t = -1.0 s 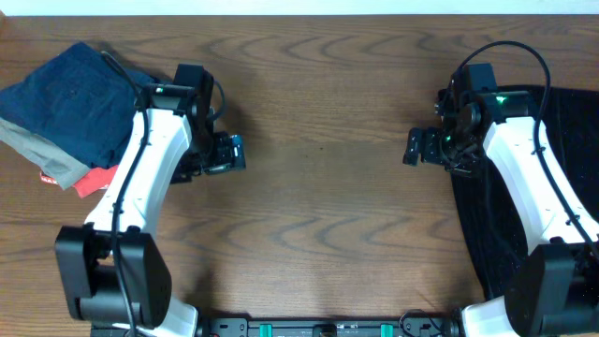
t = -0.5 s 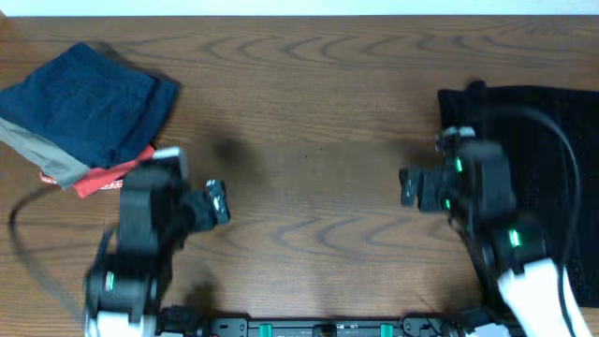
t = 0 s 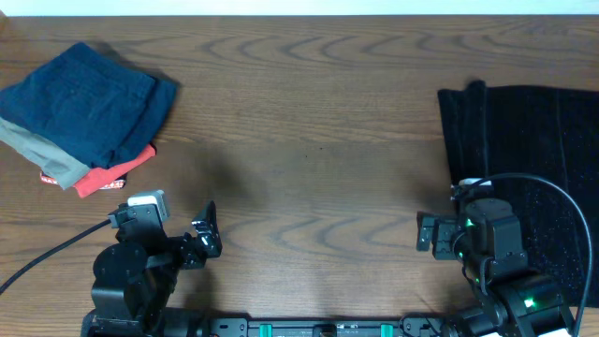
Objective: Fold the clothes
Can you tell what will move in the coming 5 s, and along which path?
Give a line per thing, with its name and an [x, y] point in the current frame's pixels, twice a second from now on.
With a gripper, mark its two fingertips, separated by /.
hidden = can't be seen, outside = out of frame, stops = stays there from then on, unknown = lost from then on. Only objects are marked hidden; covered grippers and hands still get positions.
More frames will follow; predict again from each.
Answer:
robot's left gripper: [161, 206]/[213, 203] [161, 206]/[213, 203] [162, 207]/[213, 203] [162, 207]/[213, 203] [161, 207]/[213, 203] [161, 207]/[213, 203] [161, 207]/[213, 203] [159, 208]/[211, 205] [160, 213]/[209, 210] [167, 187]/[217, 188] [171, 189]/[220, 191]
robot's right gripper: [420, 214]/[469, 214] [421, 221]/[471, 220] [439, 239]/[491, 242] [441, 196]/[493, 197] [422, 192]/[472, 184] stops

